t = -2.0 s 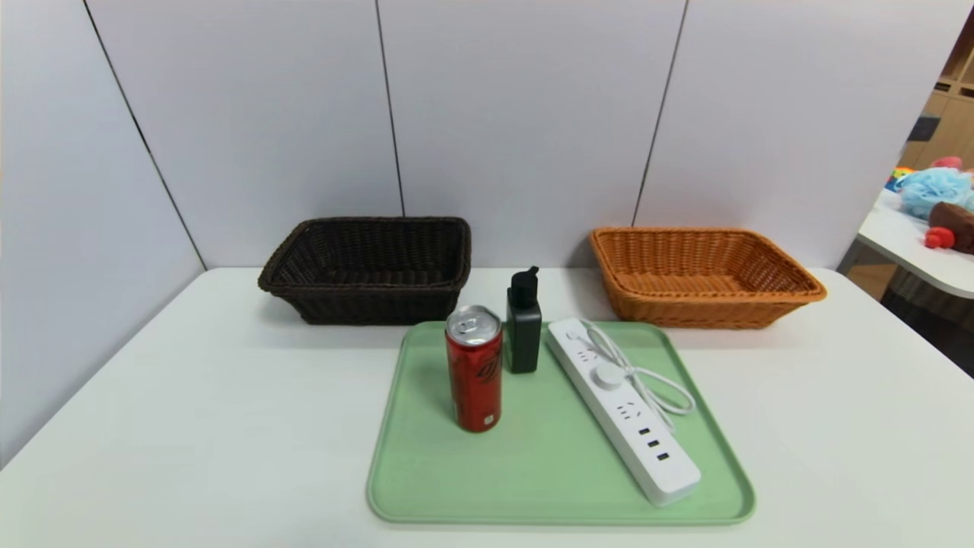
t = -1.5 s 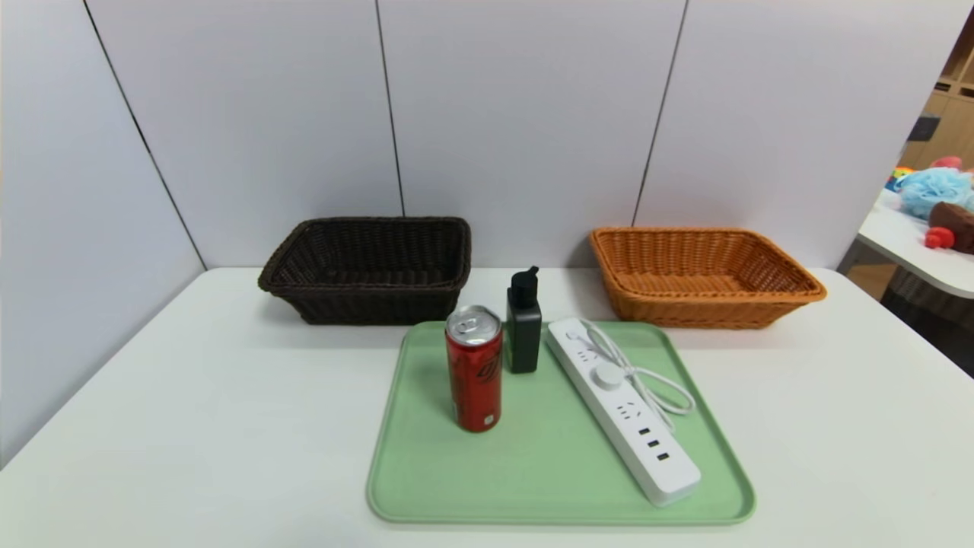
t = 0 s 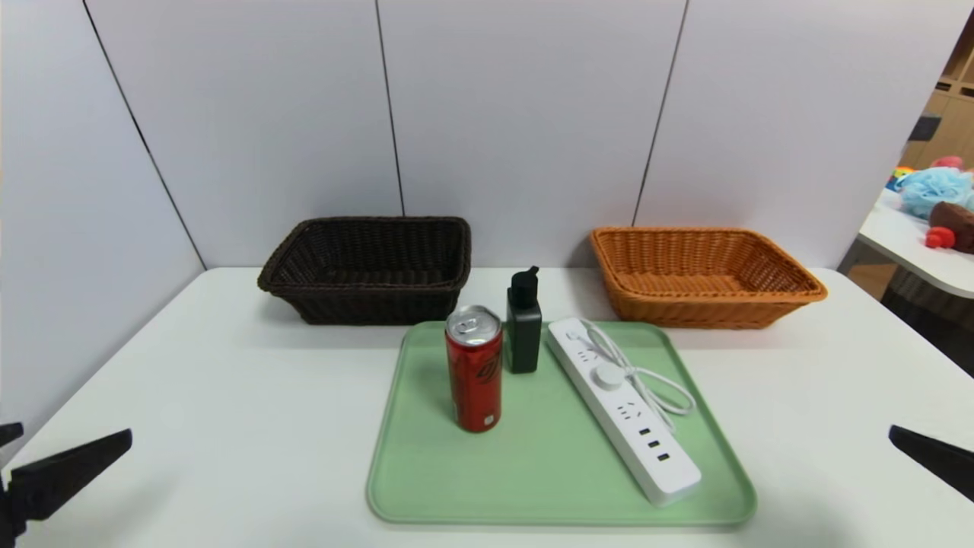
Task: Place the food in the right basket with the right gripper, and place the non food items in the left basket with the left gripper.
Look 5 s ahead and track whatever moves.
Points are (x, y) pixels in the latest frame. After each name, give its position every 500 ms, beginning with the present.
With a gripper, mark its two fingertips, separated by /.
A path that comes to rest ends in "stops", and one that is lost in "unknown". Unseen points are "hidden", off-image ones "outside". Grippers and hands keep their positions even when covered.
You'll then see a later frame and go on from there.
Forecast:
red soda can: (475, 368) (475, 368) (475, 368) (475, 368) (475, 368) (475, 368) (475, 368) (475, 368) (475, 368) (476, 365) (481, 348)
robot's left gripper: (20, 433)/(126, 433) (113, 365)/(195, 374) (201, 355)/(253, 381) (219, 355)/(269, 382) stops
robot's right gripper: (892, 450)/(972, 429) (826, 423)/(894, 394) (746, 398)/(798, 353) (614, 389)/(659, 333) (531, 404)/(577, 340) (487, 418)/(534, 350) (458, 413)/(506, 348) (441, 395)/(491, 338) (433, 391)/(483, 337) (438, 373)/(470, 340) (439, 369)/(469, 340)

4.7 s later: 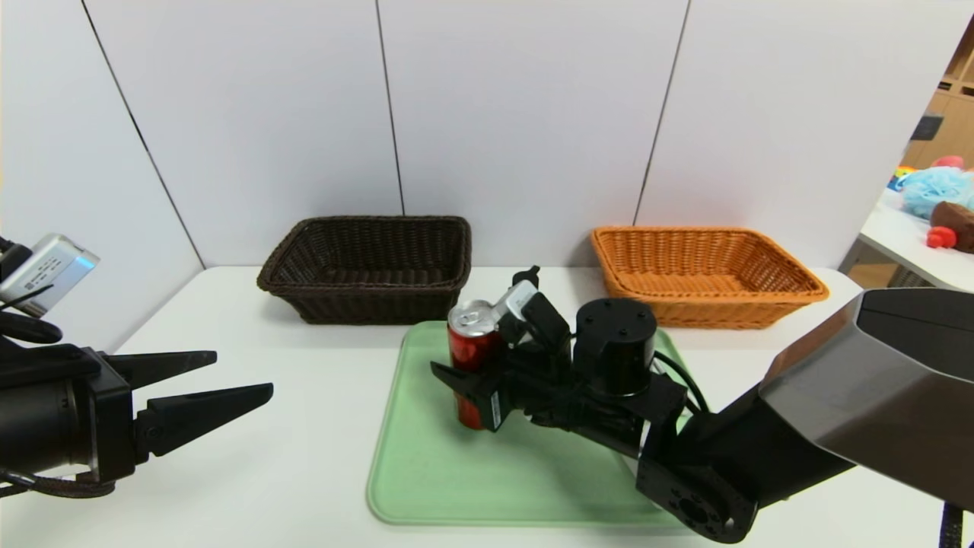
red soda can: (476, 364) (486, 334) (495, 304) (566, 250) (647, 193) (693, 199) (697, 219) (698, 239) (698, 245) stops
robot's right gripper: (440, 371)/(469, 341) (439, 360)/(469, 331) (448, 316)/(481, 288) (507, 238)/(541, 218) (601, 188)/(634, 177) (663, 190)/(694, 184) (676, 215)/(706, 210) (671, 232)/(700, 228) (668, 239)/(700, 234) (665, 235)/(709, 228) (690, 209)/(743, 203)

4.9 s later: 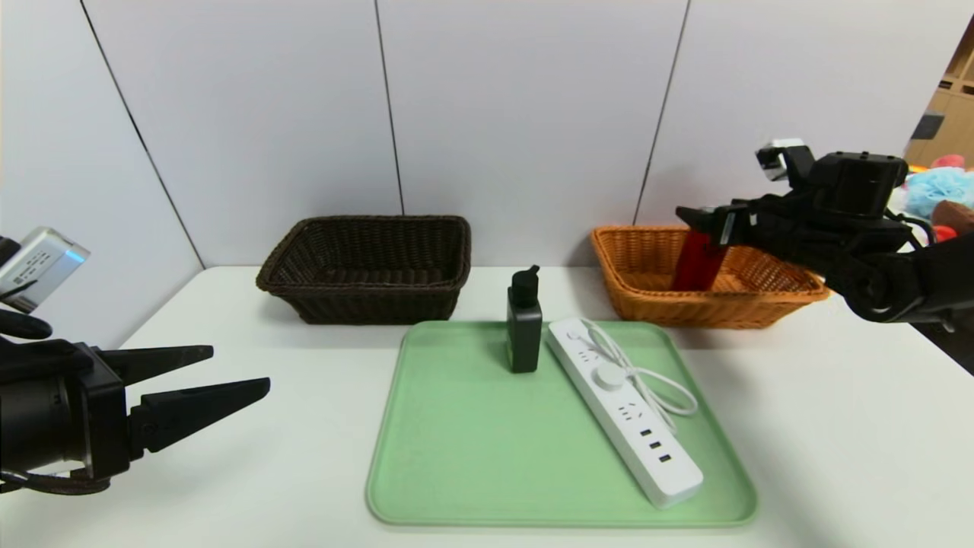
robot's left gripper: (209, 352)/(262, 378) (208, 348)/(261, 374) (207, 345)/(260, 370) (211, 335)/(263, 359) (227, 327)/(277, 351) (225, 321)/(275, 344) (254, 311)/(301, 341) (338, 288)/(384, 324) (427, 317)/(484, 357) (477, 331)/(541, 370) (495, 329)/(559, 365)
robot's right gripper: (681, 218)/(731, 212) (724, 181)/(784, 176) (758, 168)/(825, 162) (769, 213)/(829, 202) (774, 275)/(830, 255) (789, 288)/(845, 265) (753, 357)/(801, 322) (710, 421)/(749, 369) (696, 430)/(734, 378) (680, 402)/(720, 357) (663, 384)/(704, 342)

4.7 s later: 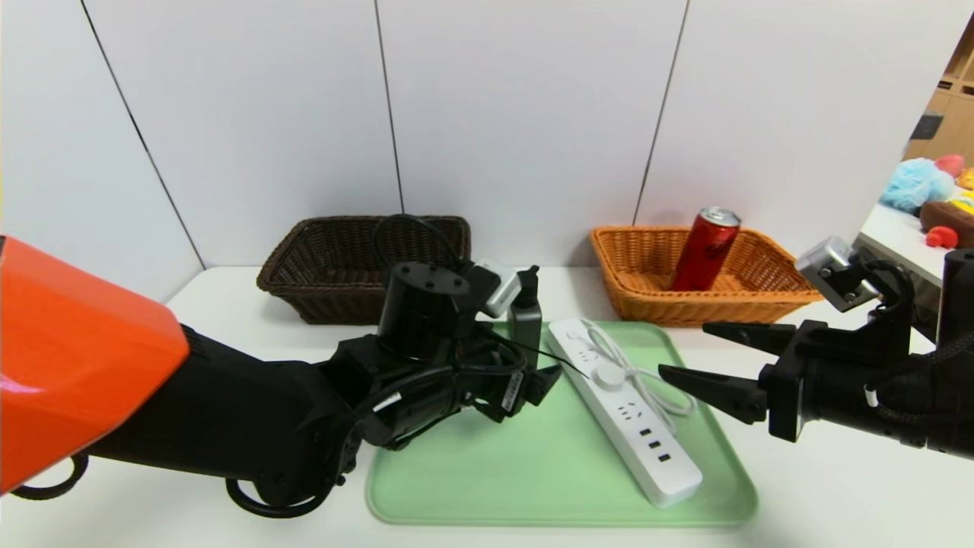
black pump bottle: (524, 323) (524, 323) (524, 323) (524, 323) (524, 323) (526, 324) (524, 318) (488, 260) (434, 205) (348, 181) (362, 209)
robot's left gripper: (490, 327)/(554, 365) (493, 318)/(559, 350) (492, 306)/(560, 333) (490, 306)/(559, 329) (487, 308)/(556, 327) (507, 314)/(534, 321) (508, 308)/(531, 314) (496, 266)/(521, 272) (417, 196)/(443, 199) (338, 180)/(361, 181) (355, 205)/(376, 207)

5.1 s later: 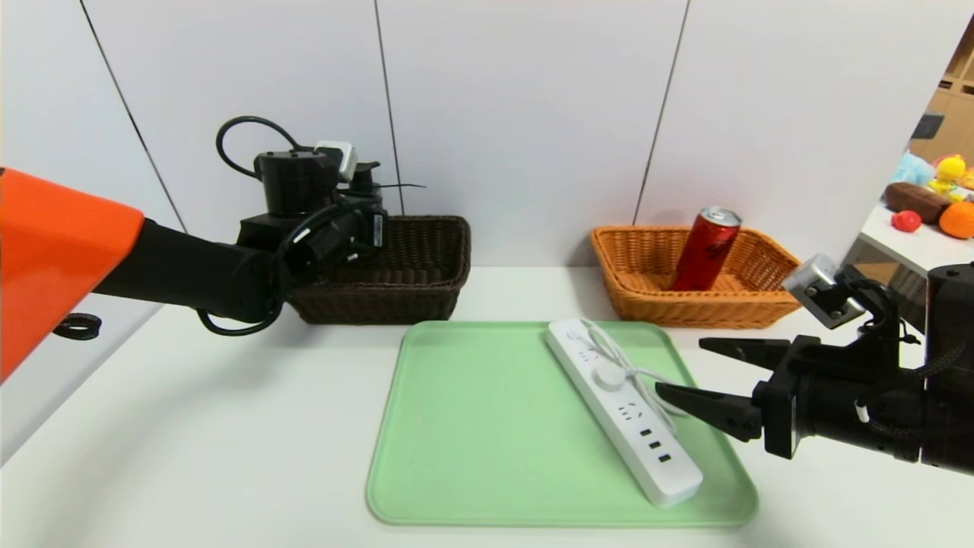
black pump bottle: (364, 213) (369, 226) (374, 233) (374, 240) (373, 247) (373, 248) (373, 248) (373, 248) hidden hidden (373, 248)
robot's left gripper: (357, 208)/(377, 210) (364, 221)/(383, 223) (368, 231)/(387, 233) (365, 232)/(393, 235) (353, 223)/(399, 227) (338, 217)/(393, 223) (320, 234)/(382, 236) (330, 243)/(400, 245) (402, 276)/(479, 285) (475, 312)/(556, 332) (522, 331)/(605, 349)
robot's right gripper: (665, 397)/(706, 353) (662, 400)/(703, 357) (660, 402)/(701, 359) (659, 403)/(700, 359) (656, 402)/(697, 359) (656, 401)/(698, 359) (660, 397)/(701, 353) (687, 384)/(737, 344) (744, 396)/(804, 362) (773, 401)/(838, 370) (775, 399)/(841, 370)

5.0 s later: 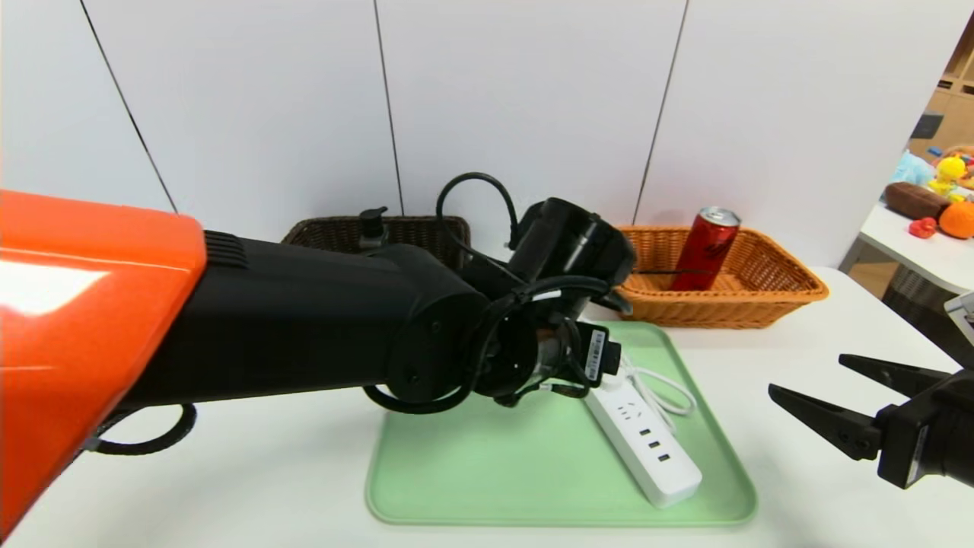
white power strip: (624, 408) (624, 408) (624, 408) (624, 408) (624, 408) (623, 408) (619, 408) (616, 408) (611, 407) (606, 406) (602, 405)
robot's left gripper: (522, 331)/(605, 349) (538, 355)/(625, 366) (550, 373)/(637, 381) (571, 375)/(659, 384) (577, 389)/(662, 401) (578, 394)/(662, 406) (568, 386)/(648, 397) (559, 381)/(637, 391) (555, 382)/(631, 391) (558, 382)/(629, 391) (572, 384)/(614, 389)
robot's right gripper: (775, 399)/(841, 370) (774, 409)/(839, 378) (773, 421)/(837, 390) (772, 427)/(836, 396) (772, 432)/(836, 403) stops

